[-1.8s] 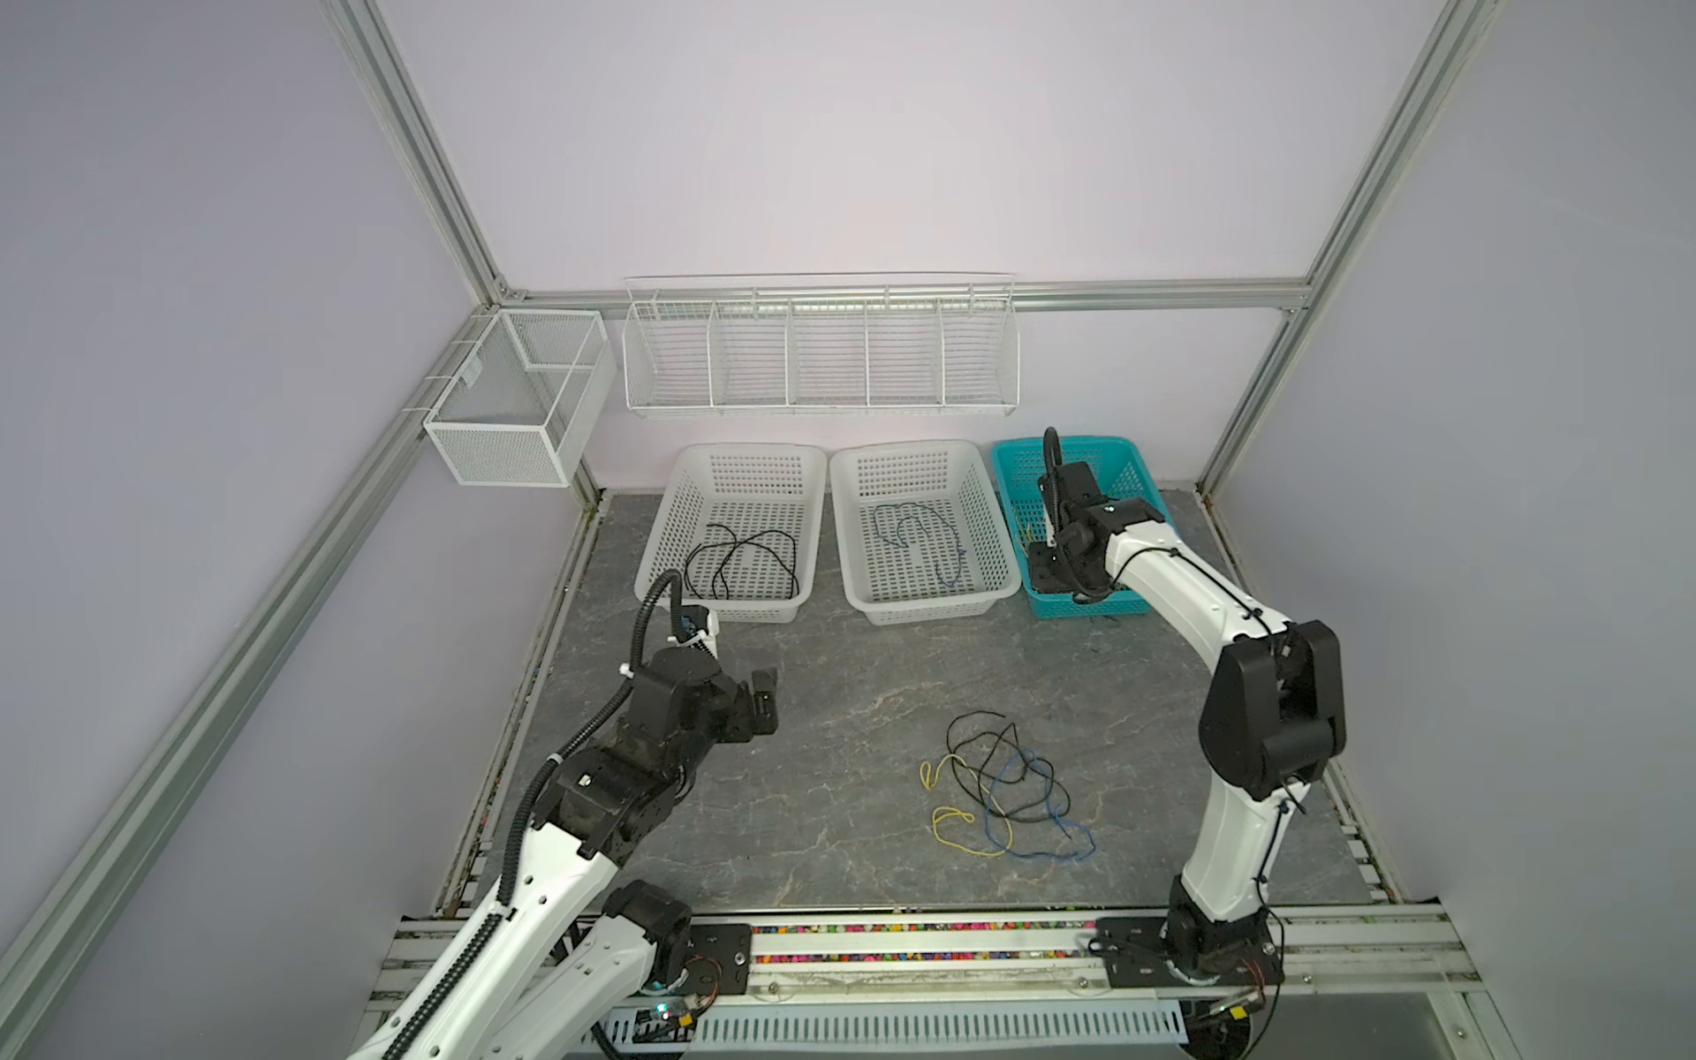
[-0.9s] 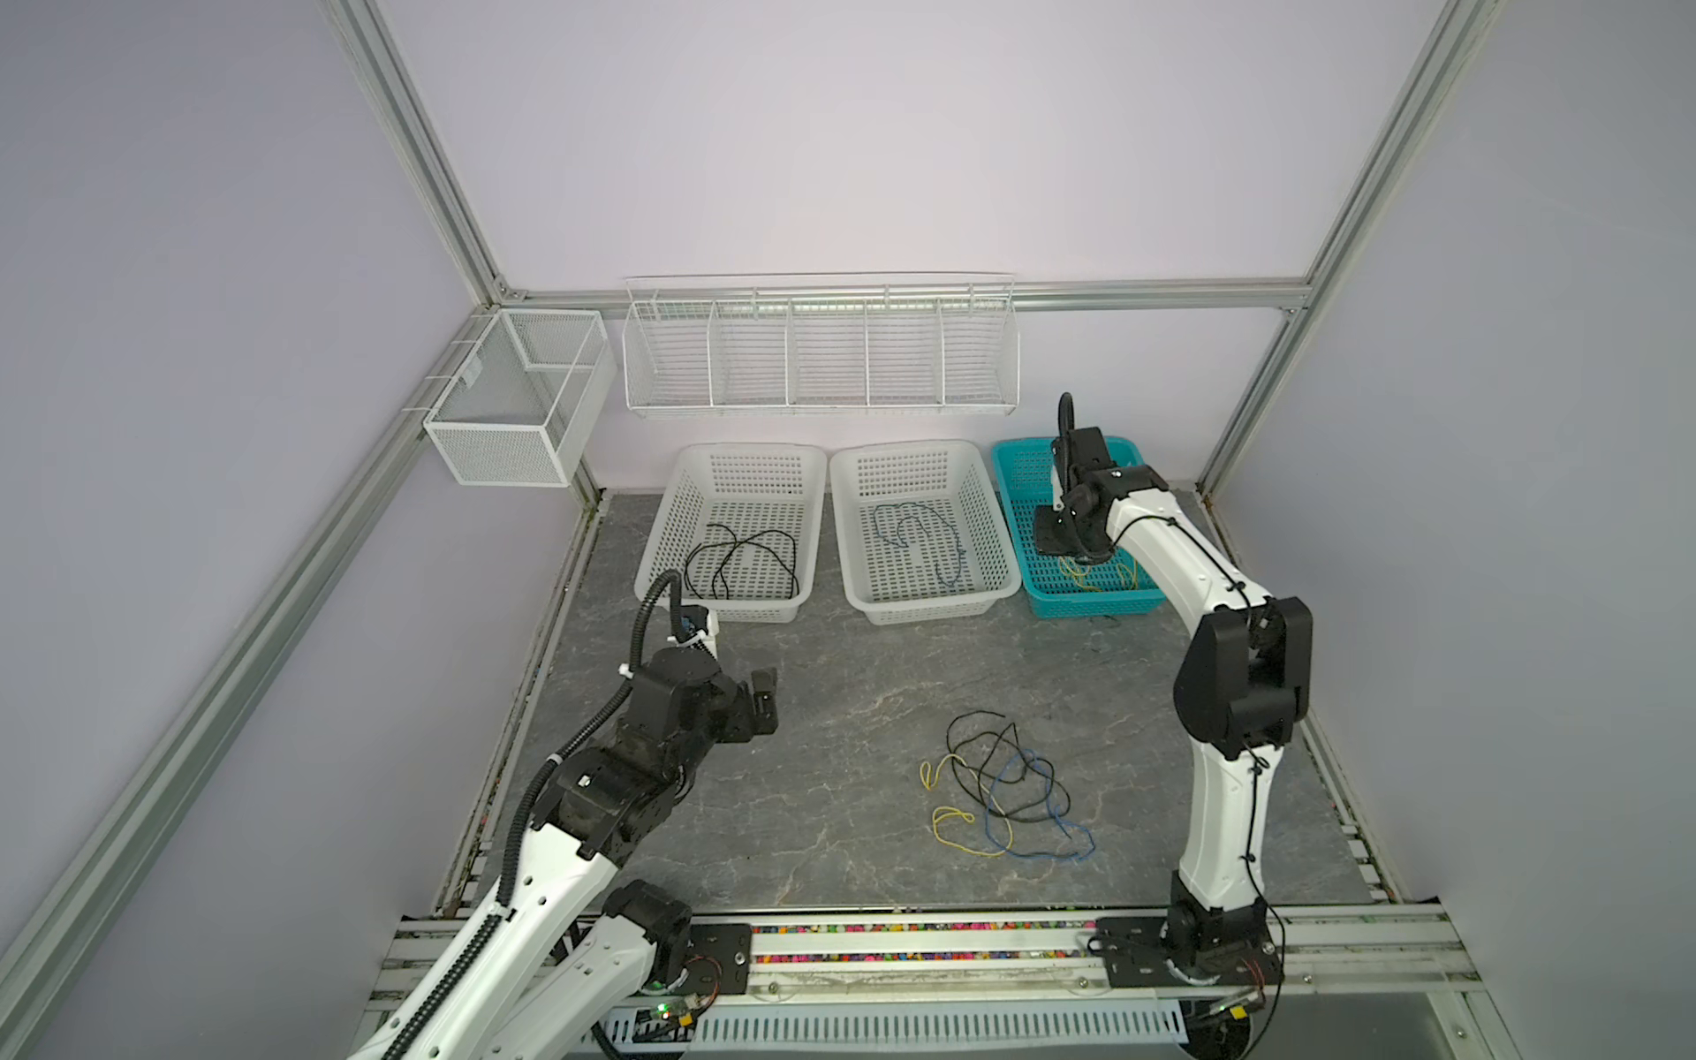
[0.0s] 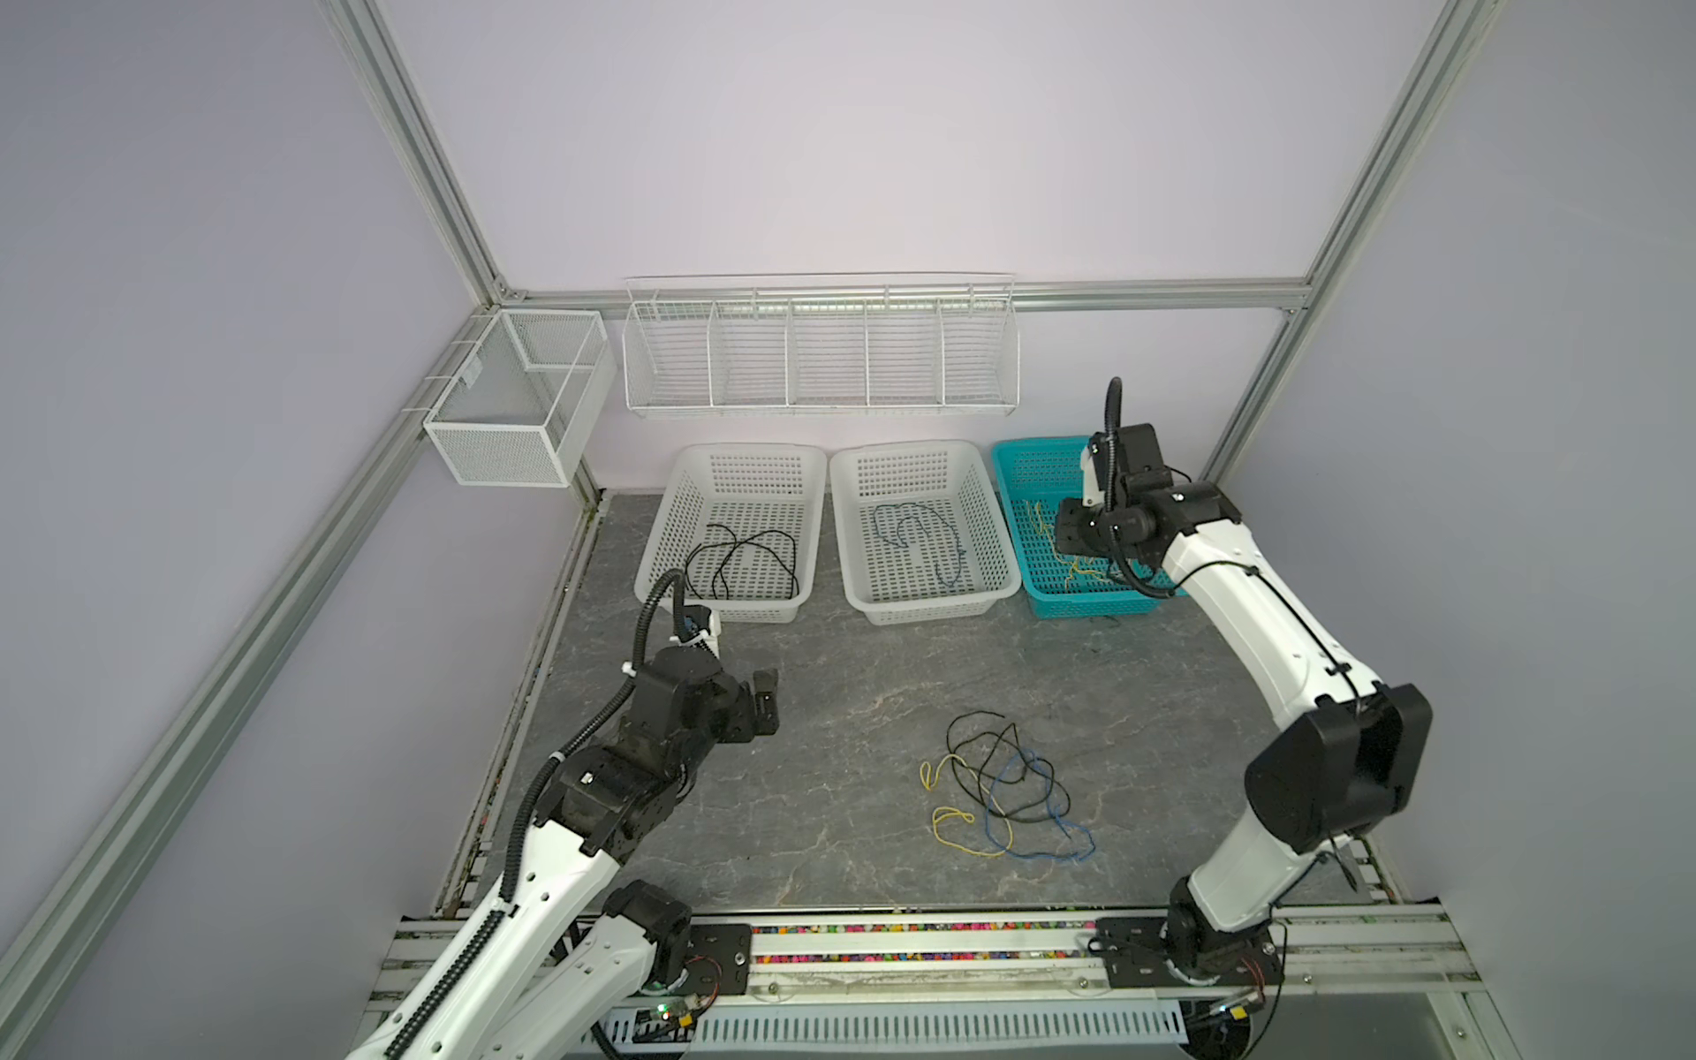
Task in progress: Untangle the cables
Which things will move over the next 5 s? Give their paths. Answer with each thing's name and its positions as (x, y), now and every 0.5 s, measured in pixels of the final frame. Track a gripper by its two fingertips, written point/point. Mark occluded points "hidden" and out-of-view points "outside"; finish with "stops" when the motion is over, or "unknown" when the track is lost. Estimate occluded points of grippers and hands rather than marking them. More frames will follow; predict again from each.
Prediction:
black cable: (996, 761) (996, 761) (996, 761) (966, 710) (931, 657) (901, 644) (861, 670) (835, 715) (830, 725) (823, 707) (813, 696)
blue cable: (1042, 811) (1042, 811) (1042, 811) (1007, 774) (943, 727) (888, 729) (862, 740) (842, 797) (840, 783) stops
yellow cable: (965, 808) (965, 808) (965, 808) (952, 781) (922, 742) (896, 750) (879, 764) (870, 800) (858, 815) (852, 821) (842, 815)
left gripper: (774, 673)/(760, 673) (776, 676)/(763, 676) (787, 684)/(774, 684) (790, 684)/(774, 684) (794, 683)/(762, 678) (806, 681)/(734, 662) (848, 693)/(795, 646) (865, 683)/(817, 637) (850, 679)/(833, 643) (842, 674)/(835, 661) (834, 643)/(826, 633)
right gripper: (1057, 538)/(1065, 522) (1010, 718)/(1023, 697) (1004, 753)/(1007, 737) (984, 668)/(986, 659) (950, 586)/(953, 578) (914, 567)/(917, 559) (872, 609)/(875, 601) (841, 649)/(844, 641) (824, 671)/(826, 663) (837, 680)/(844, 663) (901, 706)/(920, 677)

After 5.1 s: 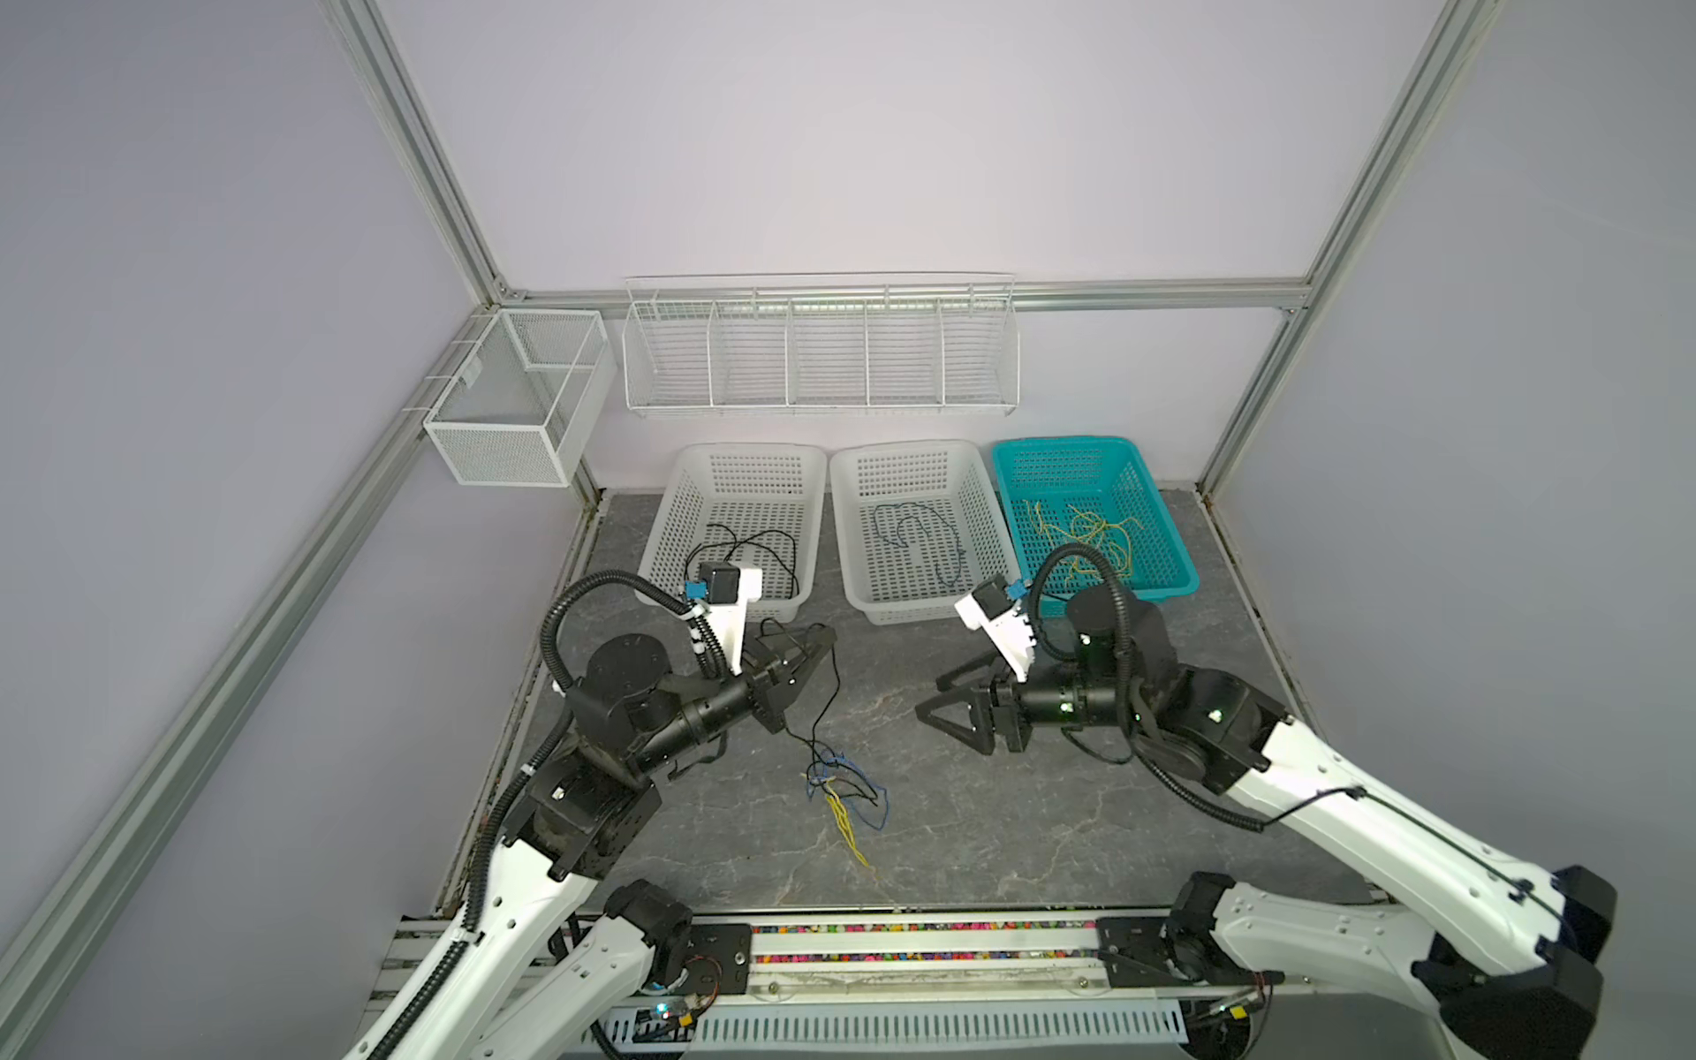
black cable: (811, 694) (800, 678) (791, 674) (788, 675) (787, 676) (775, 667) (762, 641) (750, 604) (697, 579) (772, 465) (725, 496)
blue cable: (845, 784) (822, 750) (817, 770) (821, 775) (822, 774) (846, 774) (872, 772) (896, 768) stops
yellow cable: (840, 814) (814, 790) (816, 810) (814, 815) (816, 814) (846, 773) (880, 750) (912, 745) (908, 749) (903, 749) (904, 767)
left gripper: (832, 636)/(824, 625) (816, 620)/(806, 609) (810, 618)/(800, 607) (809, 620)/(798, 609) (808, 620)/(798, 609) (759, 597)/(746, 587) (714, 526)/(701, 515) (681, 427)/(668, 416) (700, 386)/(686, 379) (737, 377)/(725, 372) (716, 390)/(706, 386)
right gripper: (917, 713)/(938, 681) (869, 779)/(890, 745) (846, 768)/(864, 741) (850, 764)/(866, 737) (838, 784)/(852, 762) (870, 779)/(878, 767) (907, 773)/(911, 765) (938, 771)/(941, 763) (931, 768)/(934, 761) stops

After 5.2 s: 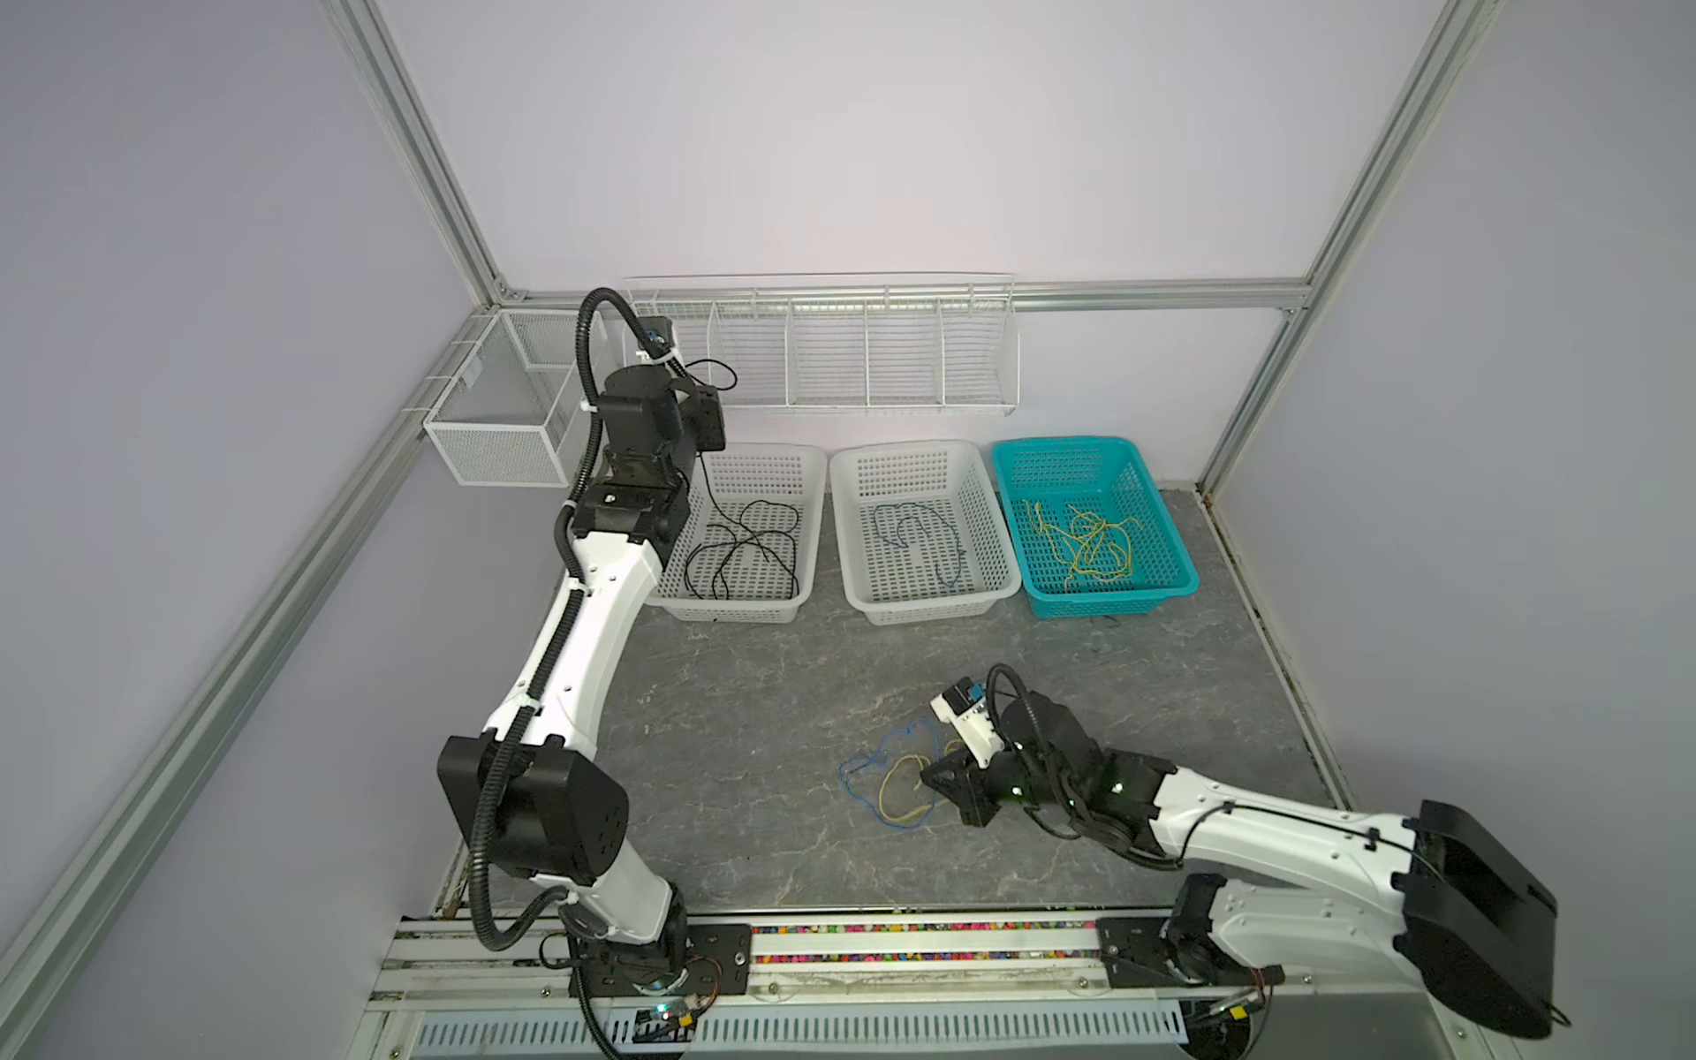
black cable: (729, 485) (739, 517) (749, 549) stops
blue cable: (890, 768) (908, 744) (926, 720) (950, 680) (958, 605) (934, 542) (917, 550) stops
yellow cable: (909, 784) (924, 790) (940, 795) (946, 798) (946, 798) (946, 798) (946, 798) (946, 798) (946, 798) (942, 795) (940, 785)
left gripper: (713, 392)/(702, 390) (735, 434)/(724, 430) (757, 476)/(746, 471) (753, 476)/(730, 470) (735, 514)/(702, 510) (730, 621)/(701, 623) (733, 659)/(712, 662) stops
right gripper: (920, 776)/(925, 768) (941, 758)/(946, 750) (962, 739)/(967, 731) (982, 698)/(987, 690) (987, 621)/(992, 612) (960, 553)/(963, 541) (933, 555)/(941, 537) (957, 659)/(969, 637) (969, 755)/(981, 735) (967, 772)/(975, 758) (974, 764)/(978, 753)

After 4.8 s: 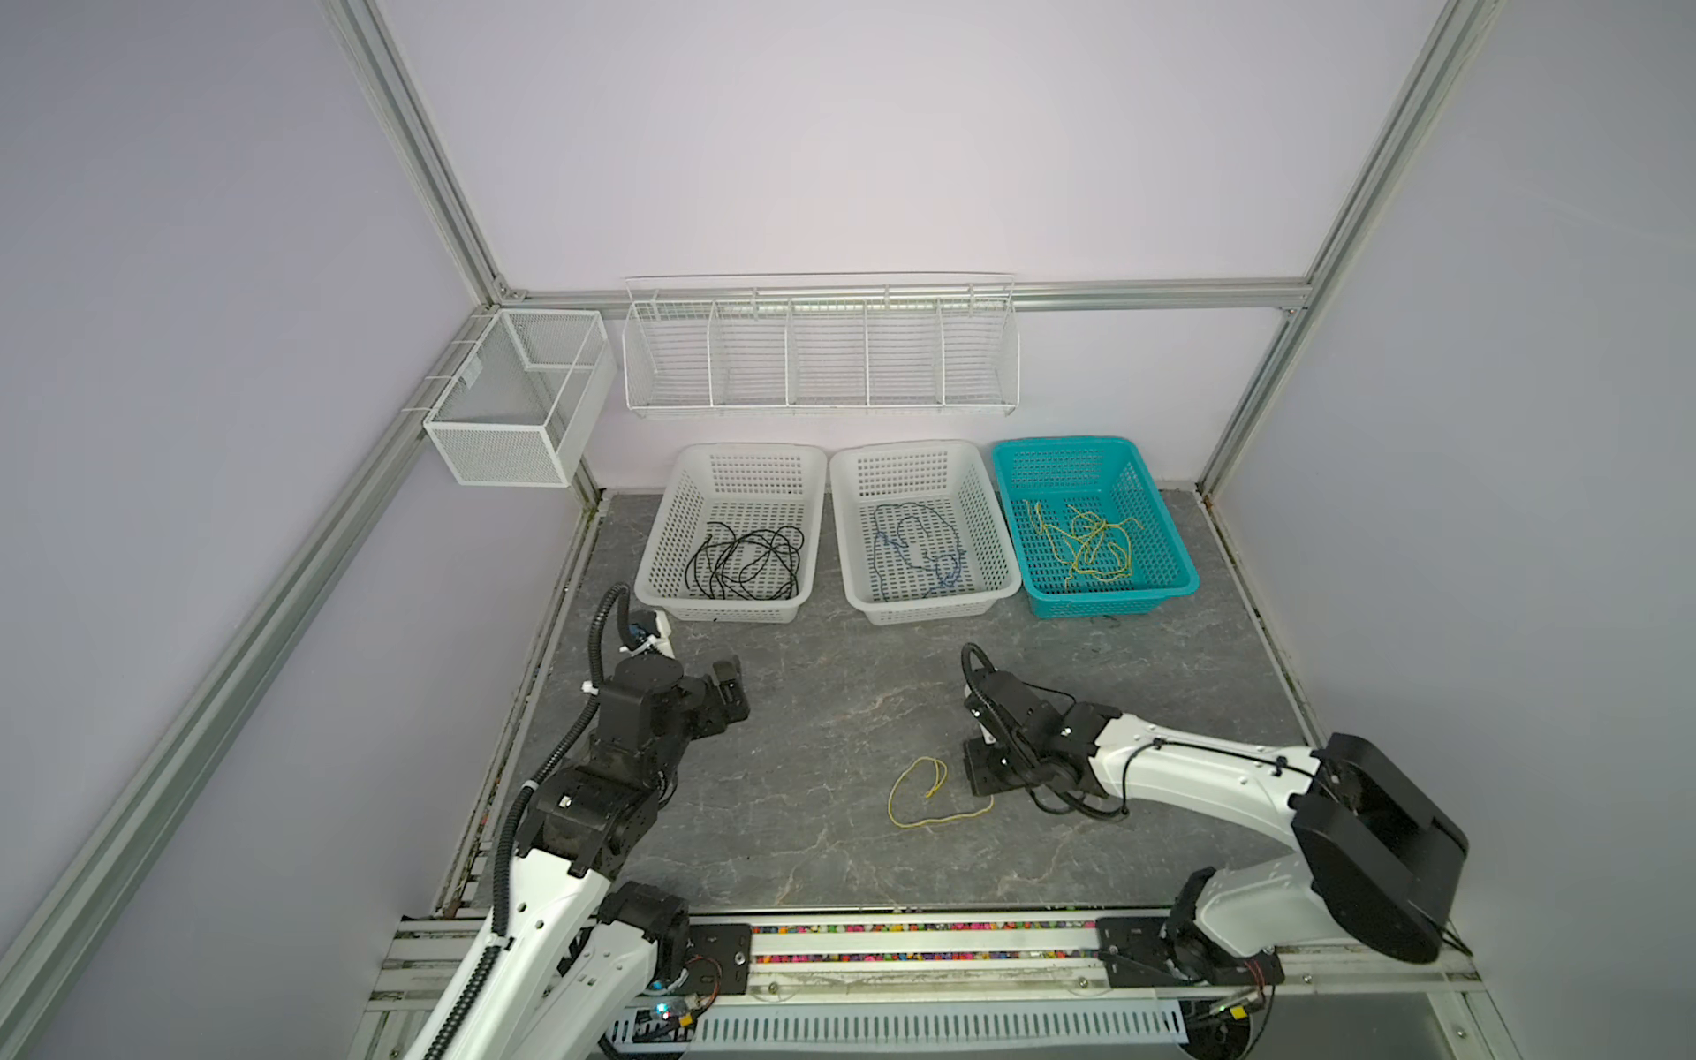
yellow cable: (938, 792) (974, 711) (1048, 577) (1089, 541) stops
left gripper: (734, 660)/(716, 662) (735, 660)/(717, 662) (738, 660)/(719, 662) (739, 660)/(721, 662) (737, 660)/(718, 662) (725, 661)/(707, 662) (718, 660)/(699, 656) (706, 640)/(687, 637) (712, 632)/(692, 626) (710, 625)/(692, 617) (710, 623)/(692, 612)
right gripper: (967, 771)/(972, 761) (1020, 703)/(1023, 693) (1101, 584)/(1105, 573) (1122, 523)/(1131, 508) (1120, 517)/(1135, 492) (1148, 594)/(1160, 565) (1136, 678)/(1152, 649) (1120, 665)/(1133, 635) (1107, 662)/(1118, 633) stops

